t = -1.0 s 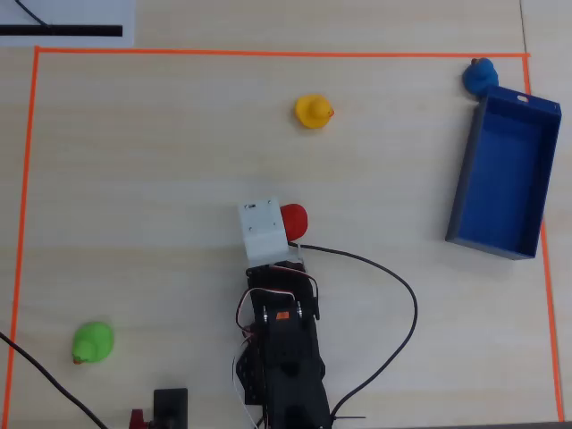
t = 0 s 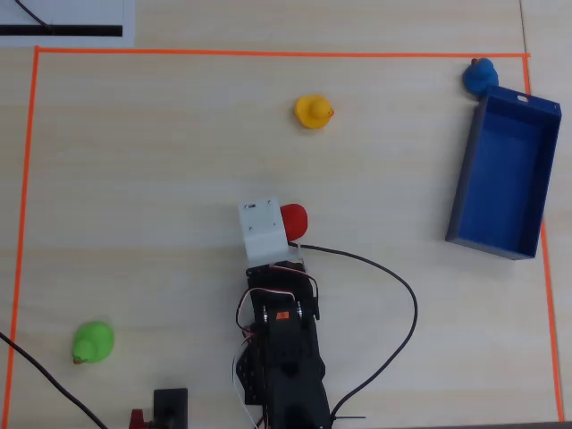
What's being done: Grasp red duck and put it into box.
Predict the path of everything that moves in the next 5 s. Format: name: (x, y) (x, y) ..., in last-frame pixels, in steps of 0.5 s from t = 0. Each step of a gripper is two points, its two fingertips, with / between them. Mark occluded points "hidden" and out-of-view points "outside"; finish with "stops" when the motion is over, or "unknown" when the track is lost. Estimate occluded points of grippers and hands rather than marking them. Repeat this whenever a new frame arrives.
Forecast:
gripper: (276, 267)/(274, 267) (276, 267)/(274, 267) (276, 267)/(274, 267) (281, 265)/(281, 265) (298, 236)/(276, 235) (300, 219)/(271, 218) (306, 227)/(278, 225) (307, 231)/(298, 230) (328, 203)/(322, 202) (450, 133)/(445, 130) (519, 160)/(514, 156)

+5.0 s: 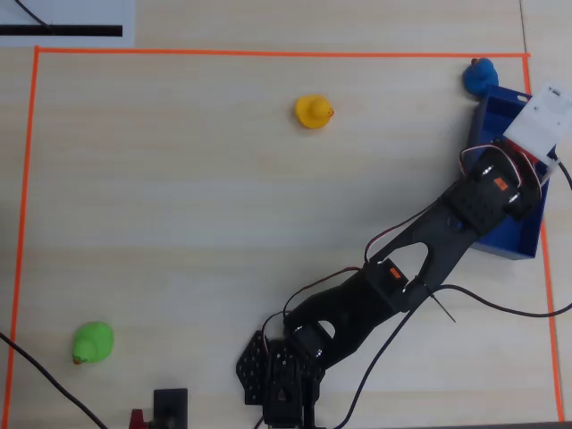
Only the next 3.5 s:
gripper: (519, 160)/(514, 156) (519, 170)/(515, 167) (511, 181)/(491, 163) (480, 138)/(480, 138) (300, 221)/(300, 221) (281, 265)/(281, 265) stops

